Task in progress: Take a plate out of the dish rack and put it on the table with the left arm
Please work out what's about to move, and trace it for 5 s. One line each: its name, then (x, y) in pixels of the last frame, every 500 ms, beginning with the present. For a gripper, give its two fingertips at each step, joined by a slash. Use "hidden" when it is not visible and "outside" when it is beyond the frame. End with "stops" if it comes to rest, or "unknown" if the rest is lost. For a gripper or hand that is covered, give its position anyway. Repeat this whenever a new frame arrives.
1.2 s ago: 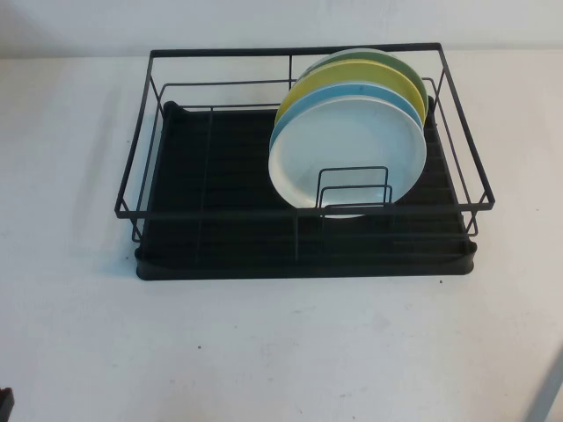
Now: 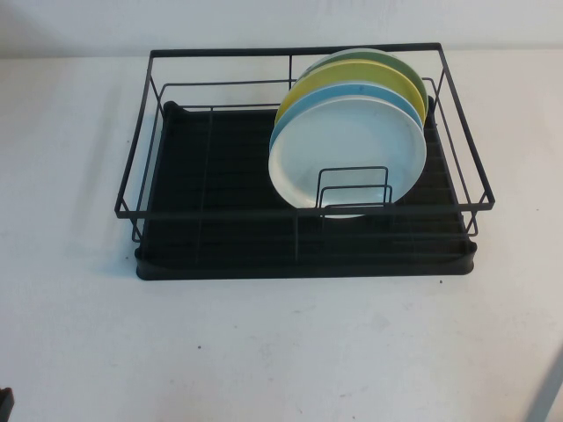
white plate: (347, 156) (347, 156) (347, 156) (347, 156) (347, 156) (347, 156) (347, 156) (347, 156) (347, 156) (365, 128) (388, 92)
robot's left gripper: outside outside outside outside (22, 246)/(22, 246) (151, 76)/(153, 79) (287, 62)/(300, 101) (326, 90)/(338, 125) (329, 103)/(342, 135) (336, 105)/(339, 111) outside/(341, 7)

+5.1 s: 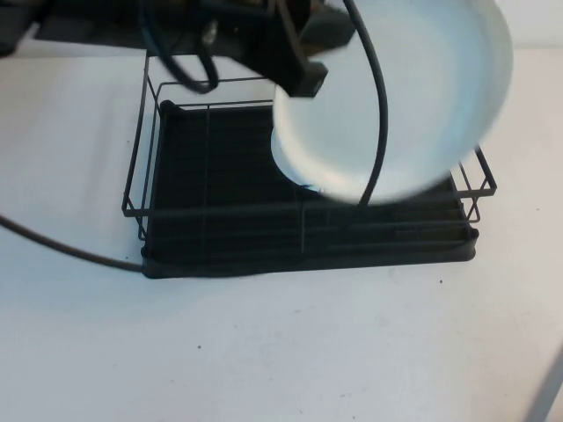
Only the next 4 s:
white plate: (392, 85) (317, 355) (318, 331) (319, 338) (321, 344) (323, 349) stops
robot's left gripper: (341, 21)/(346, 27) (277, 295)/(283, 299) (269, 295)/(275, 297) (236, 301)/(265, 313) (158, 263)/(159, 263) (57, 391)/(57, 392) (29, 389)/(30, 389) outside outside

